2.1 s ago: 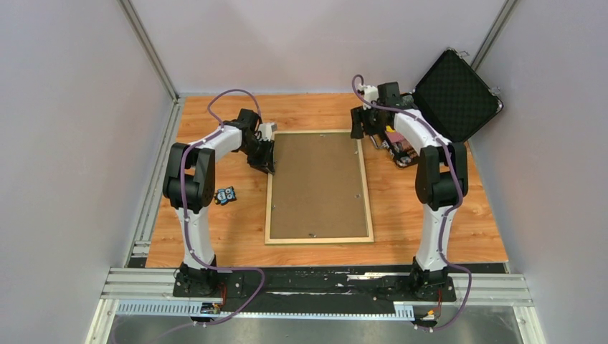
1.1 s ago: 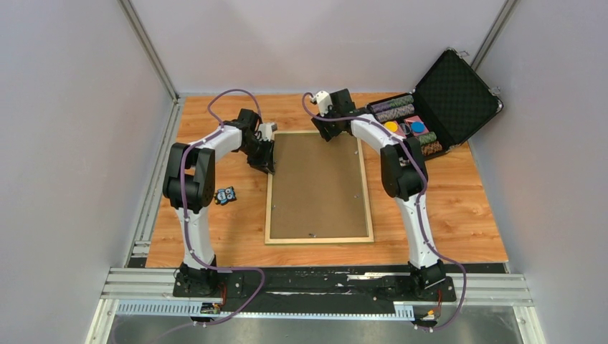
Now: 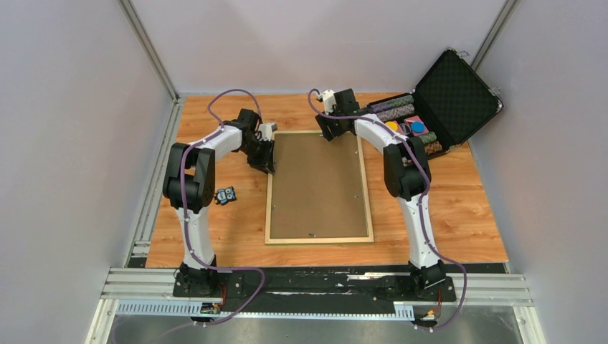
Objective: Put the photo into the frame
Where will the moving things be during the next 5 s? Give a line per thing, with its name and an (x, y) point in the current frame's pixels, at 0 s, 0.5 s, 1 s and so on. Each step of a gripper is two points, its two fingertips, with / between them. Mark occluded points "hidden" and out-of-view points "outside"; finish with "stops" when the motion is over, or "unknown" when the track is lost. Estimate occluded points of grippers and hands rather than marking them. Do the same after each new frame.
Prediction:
robot's right gripper: (326, 136)/(338, 128) (325, 137)/(337, 129) (324, 136)/(335, 129) (326, 134)/(335, 128) (326, 133)/(335, 129) (327, 133)/(337, 128) (330, 132)/(340, 128) (331, 133)/(345, 127) (339, 136)/(355, 131) (345, 147)/(361, 142) (351, 171)/(362, 168)

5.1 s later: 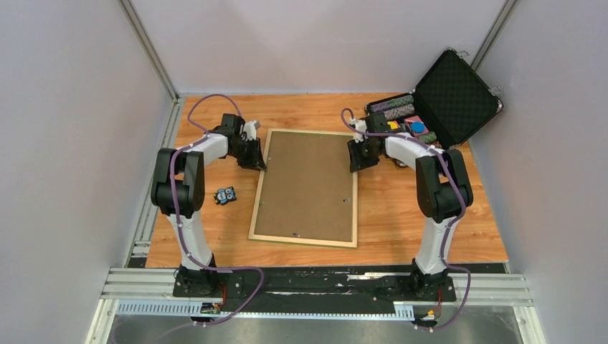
robot's right gripper: (352, 170)/(358, 168) (345, 156)/(349, 155) (345, 149)/(359, 144) (360, 131)/(380, 124) (363, 142)/(390, 130) (349, 177)/(370, 168) (335, 183)/(353, 177) (335, 183)/(350, 178) stops

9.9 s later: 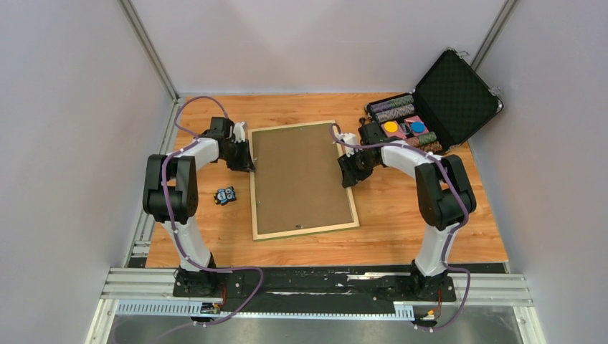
robot's right gripper: (345, 185)/(352, 180) (346, 183)/(351, 180) (346, 181)/(351, 177) (346, 180)/(352, 173) (345, 167)/(355, 162) (345, 181)/(352, 177) stops

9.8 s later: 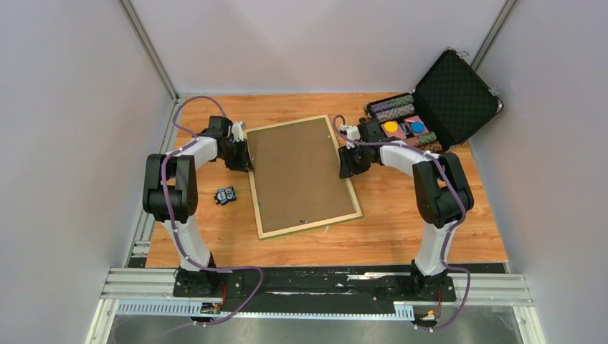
wooden picture frame: (299, 177) (299, 177) (300, 175) (304, 173) (316, 183) (314, 189) (310, 186) (315, 181) (315, 188) (307, 189) (307, 189)
robot's left gripper: (250, 170)/(253, 169) (250, 170)/(253, 169) (247, 170)/(255, 170) (240, 164)/(260, 164) (235, 153)/(256, 156) (244, 155)/(263, 159) (251, 163)/(260, 166) (252, 175)/(258, 177) (251, 190)/(256, 192) (238, 193)/(246, 196) (228, 176)/(244, 183)
robot's right gripper: (341, 176)/(348, 174) (339, 166)/(347, 164) (341, 161)/(344, 160) (343, 156)/(346, 154) (350, 156)/(352, 154) (339, 158)/(341, 155) (331, 150)/(332, 147) (319, 140)/(321, 136) (298, 145)/(300, 142) (282, 149)/(285, 142) (290, 146)/(299, 134)

